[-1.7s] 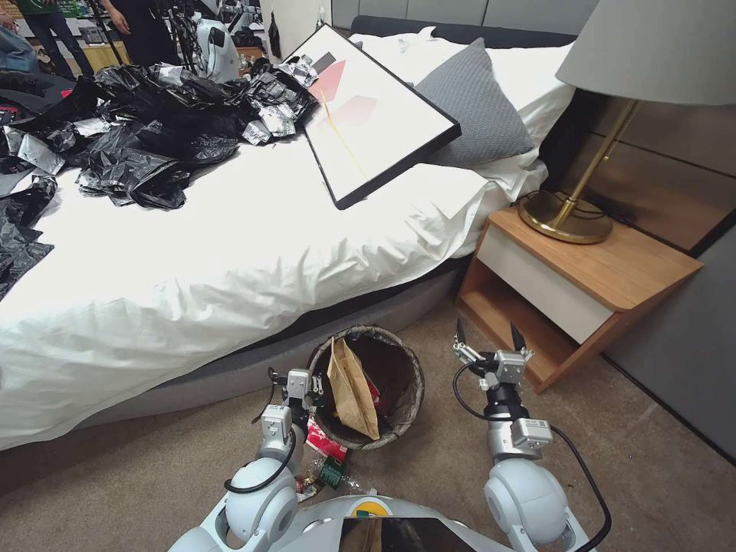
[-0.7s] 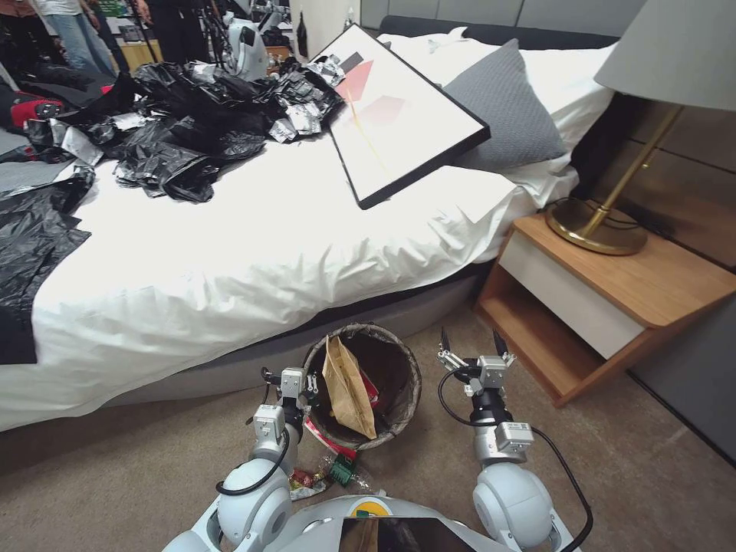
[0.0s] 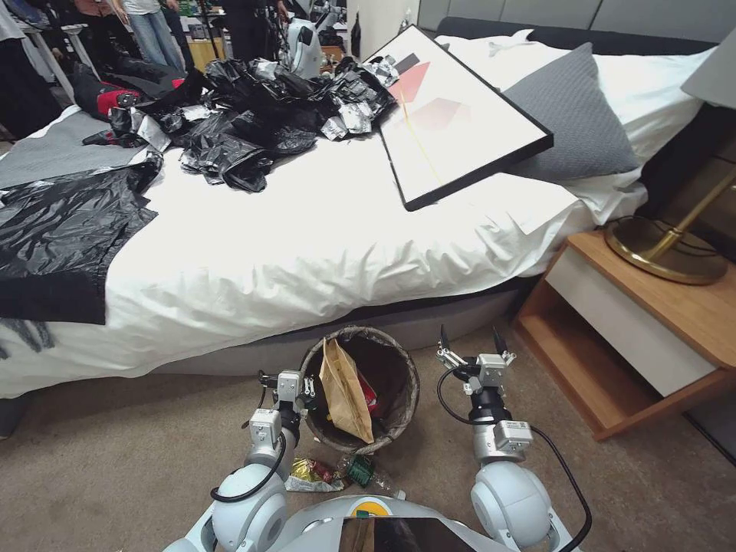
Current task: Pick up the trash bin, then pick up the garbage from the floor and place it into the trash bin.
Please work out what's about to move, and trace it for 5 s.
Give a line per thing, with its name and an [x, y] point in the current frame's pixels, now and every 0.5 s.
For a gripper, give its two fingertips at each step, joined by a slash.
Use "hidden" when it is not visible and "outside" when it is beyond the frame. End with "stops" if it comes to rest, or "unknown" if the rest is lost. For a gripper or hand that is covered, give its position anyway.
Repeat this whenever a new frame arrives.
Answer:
round lined trash bin: [359, 389] [358, 391] [357, 393] [353, 392] [346, 389] [341, 386] [338, 382] stops
clear plastic bottle with green label: [368, 474] [377, 477] [387, 480] [389, 481] [389, 481] [387, 461] [384, 413] [379, 352] stops
crushed red paper cup: hidden hidden [365, 440] [365, 440] [365, 440] [365, 440] hidden [365, 330] stops
robot's left gripper: [314, 362]/[314, 362] [313, 362]/[314, 362] [311, 362]/[312, 362] [310, 360]/[310, 360] [300, 358]/[300, 358] [295, 358]/[295, 358] stops
robot's right gripper: [491, 328]/[443, 326] [490, 329]/[442, 326] [488, 329]/[440, 327] [488, 331]/[440, 329] [487, 331]/[439, 329] [486, 328]/[438, 326] [486, 328]/[438, 326] [487, 327]/[439, 325] [487, 324]/[439, 323] [483, 324]/[436, 323] [474, 324]/[429, 325]

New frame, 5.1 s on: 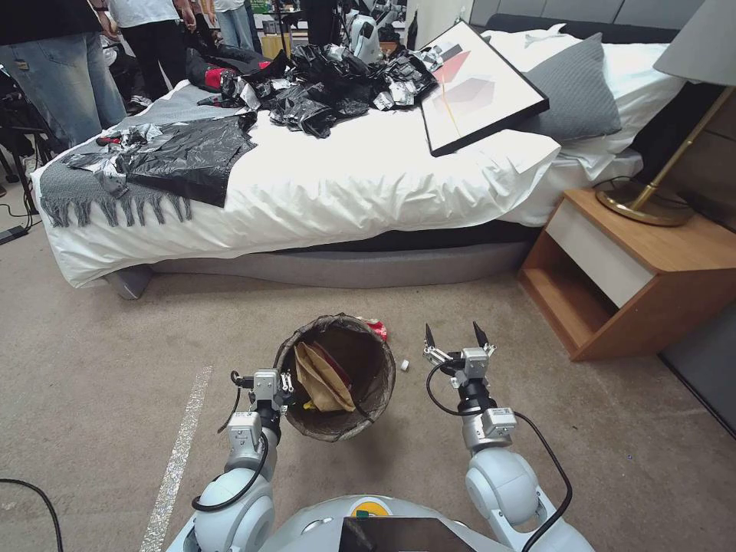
round lined trash bin: [336, 377] [333, 376] [330, 374] [325, 372] [321, 369] [322, 370] [320, 369] [314, 364] stops
robot's left gripper: [290, 357]/[290, 357] [289, 355]/[289, 355] [288, 355]/[288, 355] [282, 354]/[283, 354] [275, 351]/[275, 351] [276, 353]/[276, 353] [276, 353]/[276, 353] [272, 349]/[272, 349] [265, 347]/[265, 347] stops
robot's right gripper: [473, 323]/[428, 325] [471, 321]/[427, 324] [467, 317]/[424, 324] [460, 317]/[420, 329] [441, 321]/[404, 335] [439, 319]/[403, 334] [436, 321]/[402, 337] [420, 327]/[391, 345] [414, 336]/[387, 356] [413, 339]/[388, 359] [410, 334]/[386, 353]

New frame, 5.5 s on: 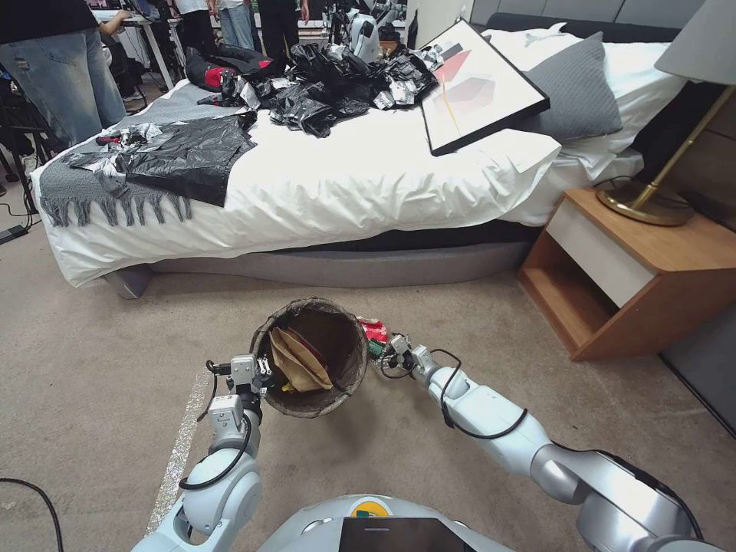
round lined trash bin: [309, 358] [308, 354] [311, 354] [313, 356] [315, 359] [318, 361] [323, 365] [331, 369] stops
clear plastic bottle with green label: [379, 352] [379, 352] [379, 352] [379, 349] [380, 345] [386, 336] [406, 314] [419, 253] [388, 236] [347, 280] [334, 318]
robot's left gripper: [264, 342]/[264, 342] [263, 339]/[263, 339] [265, 340]/[265, 340] [268, 342]/[268, 342] [269, 342]/[270, 342] [273, 345]/[273, 345] [278, 348]/[278, 348] [286, 351]/[287, 351] stops
robot's right gripper: [390, 332]/[367, 351] [385, 338]/[363, 358] [394, 337]/[371, 354] [387, 340]/[373, 350] [381, 340]/[374, 346] [383, 331]/[375, 336] [408, 310]/[398, 315] [427, 245]/[414, 250] [402, 226]/[387, 233] [352, 267]/[338, 277] [339, 320]/[326, 332]

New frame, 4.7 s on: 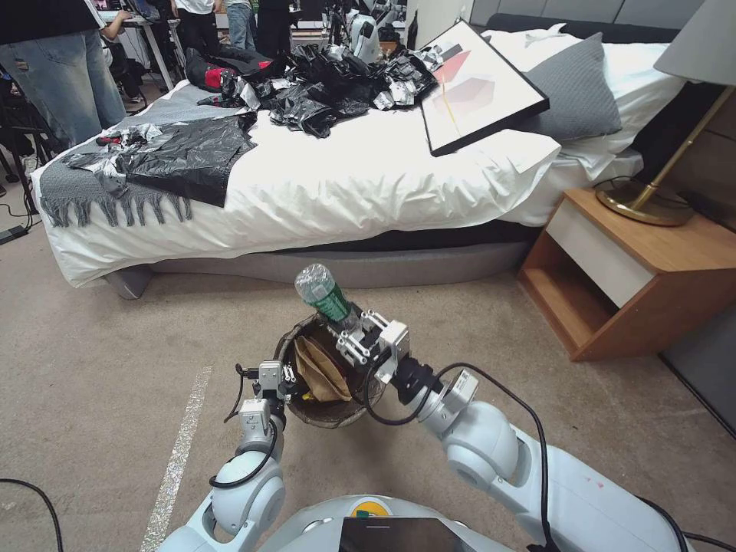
clear plastic bottle with green label: [330, 302] [337, 329] [339, 332] [338, 356] [339, 366] [339, 367] [338, 366] [337, 364] stops
robot's right gripper: [342, 284]/[328, 295] [342, 328]/[329, 340] [344, 331]/[332, 342] [356, 321]/[323, 350] [365, 308]/[326, 340] [423, 266]/[378, 285] [476, 277]/[430, 282] [474, 305]/[430, 308] [469, 315]/[425, 315] stops

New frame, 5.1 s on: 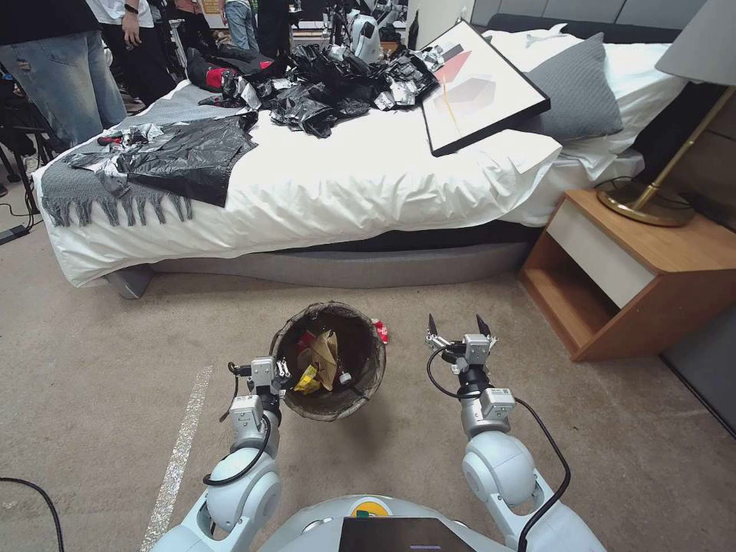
crushed red paper cup: [365, 330] [382, 332] [400, 334] [407, 335] [409, 348] [413, 370] [417, 392] [420, 404] stops
robot's right gripper: [476, 315]/[431, 314] [477, 316]/[432, 314] [478, 316]/[433, 313] [480, 317]/[434, 314] [479, 317]/[434, 315] [480, 318]/[435, 315] [481, 316]/[436, 313] [480, 316]/[435, 314] [479, 326]/[437, 333] [473, 342]/[441, 360] [437, 351]/[414, 374]

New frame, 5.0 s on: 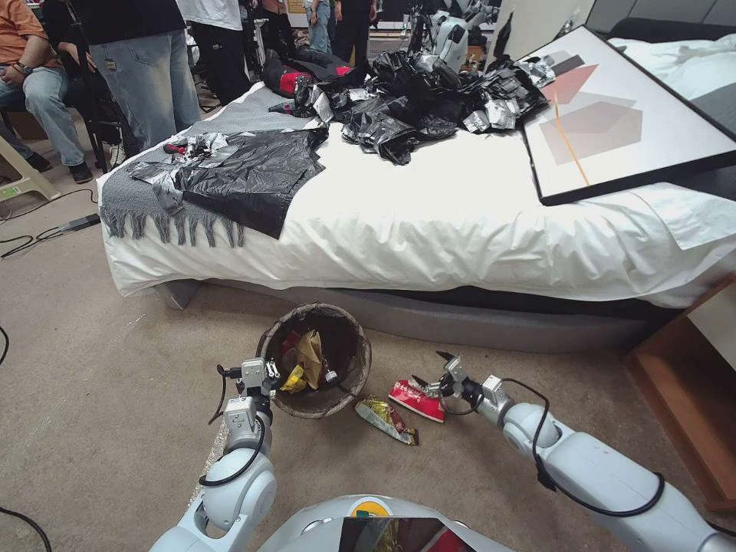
crushed red paper cup: [419, 400] [419, 400] [419, 400] [418, 400] [417, 395] [419, 376] [418, 330] [411, 276] [352, 297] [322, 337] [319, 345]
robot's right gripper: [437, 351]/[414, 374] [432, 357]/[409, 381] [434, 372]/[412, 394] [430, 379]/[411, 399] [420, 379]/[413, 386] [421, 367]/[421, 367] [433, 316]/[433, 316] [439, 274]/[439, 274] [432, 258]/[431, 258] [403, 253]/[402, 254] [349, 290]/[336, 299]

